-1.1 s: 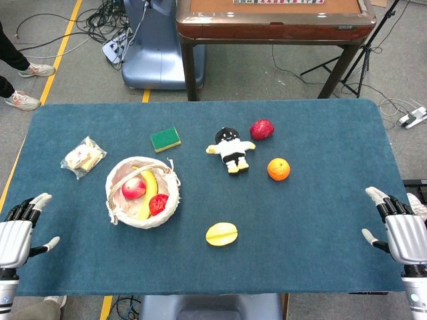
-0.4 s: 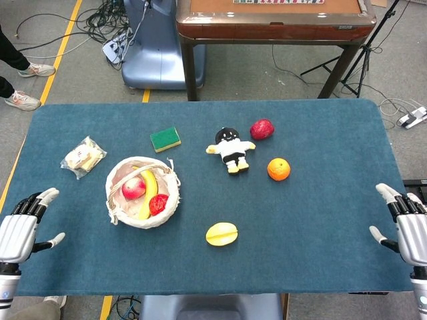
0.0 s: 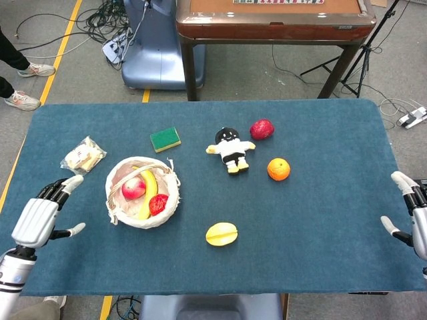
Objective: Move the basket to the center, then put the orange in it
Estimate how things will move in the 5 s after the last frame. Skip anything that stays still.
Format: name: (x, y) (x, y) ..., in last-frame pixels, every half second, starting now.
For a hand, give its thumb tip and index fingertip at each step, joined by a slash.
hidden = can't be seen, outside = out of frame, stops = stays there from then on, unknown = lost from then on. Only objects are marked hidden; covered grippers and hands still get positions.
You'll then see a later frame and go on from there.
white cloth-lined basket: (143, 192) (143, 192) (143, 192) (144, 192) (147, 192) (149, 192) (178, 183) (204, 189) (209, 186) (208, 183) (207, 183)
yellow banana: (149, 192) (149, 192) (149, 192) (150, 192) (152, 192) (155, 193) (179, 188) (205, 193) (212, 190) (212, 186) (213, 185)
pink-red apple: (133, 188) (133, 188) (133, 188) (135, 187) (137, 186) (140, 185) (169, 177) (196, 183) (203, 178) (203, 174) (203, 174)
bright red round fruit: (159, 205) (159, 205) (159, 205) (160, 205) (160, 207) (160, 209) (184, 203) (207, 211) (211, 207) (211, 203) (211, 203)
left robot hand: (84, 225)/(82, 178) (116, 217)/(119, 167) (132, 206)/(132, 168) (143, 201)/(143, 171) (148, 199)/(148, 173) (158, 187)/(155, 164) (189, 183)/(187, 160) (215, 188)/(216, 165) (217, 187)/(222, 158) (198, 182)/(206, 140) (154, 176)/(157, 127)
right robot hand: (382, 217)/(392, 175) (380, 219)/(389, 176) (378, 219)/(386, 177) (378, 219)/(387, 177) (378, 219)/(388, 177) (378, 219)/(387, 177) (380, 220)/(389, 178) (380, 220)/(389, 178) (379, 220)/(388, 178) (377, 219)/(385, 177) (364, 216)/(366, 174)

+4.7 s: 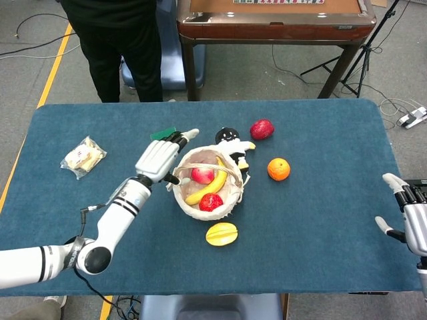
orange: (279, 169) (279, 169) (279, 169) (279, 169) (279, 169) (278, 171) (276, 175) (262, 193) (240, 205) (216, 198) (192, 185)
left robot hand: (189, 180)/(197, 131) (131, 173)/(131, 124) (85, 188)/(79, 141) (61, 203)/(51, 156) (50, 210)/(38, 162) (49, 211)/(36, 163) (50, 210)/(36, 163) (52, 210)/(38, 162) (51, 210)/(36, 161) (48, 210)/(33, 161) (47, 210)/(31, 161)
right robot hand: (376, 218)/(384, 176) (356, 215)/(354, 173) (337, 212)/(327, 171) (315, 202)/(301, 162) (300, 188)/(286, 150) (290, 184)/(278, 154) (282, 186)/(270, 162) (270, 204)/(253, 179) (250, 216)/(231, 191) (234, 216)/(212, 191) (225, 214)/(199, 189)

